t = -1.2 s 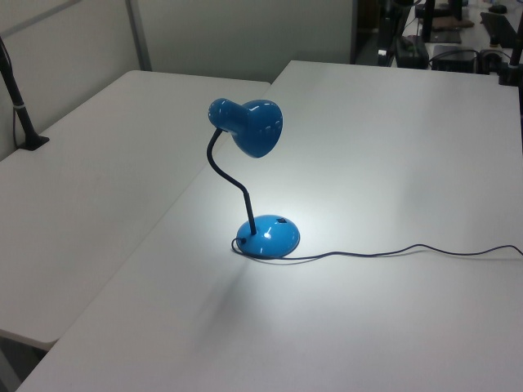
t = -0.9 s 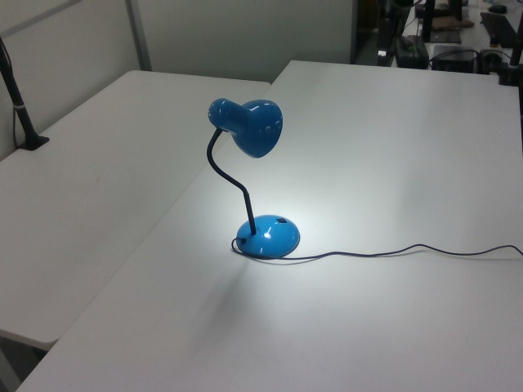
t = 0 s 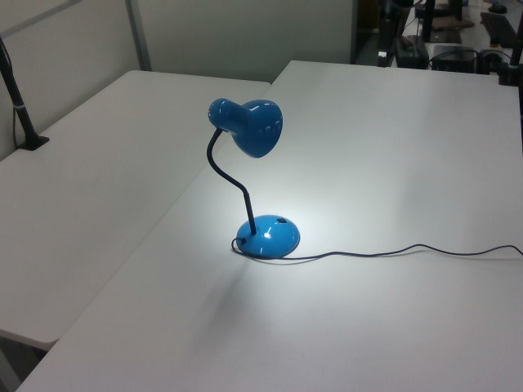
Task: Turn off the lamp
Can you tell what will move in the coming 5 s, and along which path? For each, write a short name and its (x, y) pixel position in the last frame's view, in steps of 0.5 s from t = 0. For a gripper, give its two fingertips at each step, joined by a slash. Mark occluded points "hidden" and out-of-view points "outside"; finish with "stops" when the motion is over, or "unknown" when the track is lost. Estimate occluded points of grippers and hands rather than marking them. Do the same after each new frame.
gripper: (390, 52)/(382, 66) (392, 56)/(393, 71) (383, 77)/(390, 91) (348, 121)/(347, 123) (308, 166)/(308, 166) (293, 191)/(292, 191) (285, 211)/(284, 211) (285, 217)/(285, 217) (280, 218)/(280, 219) stops

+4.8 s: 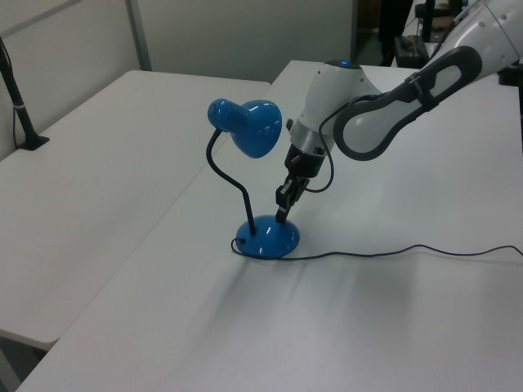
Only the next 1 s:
gripper: (281, 219)/(281, 219) (292, 221)/(292, 221) (331, 180)/(329, 182)

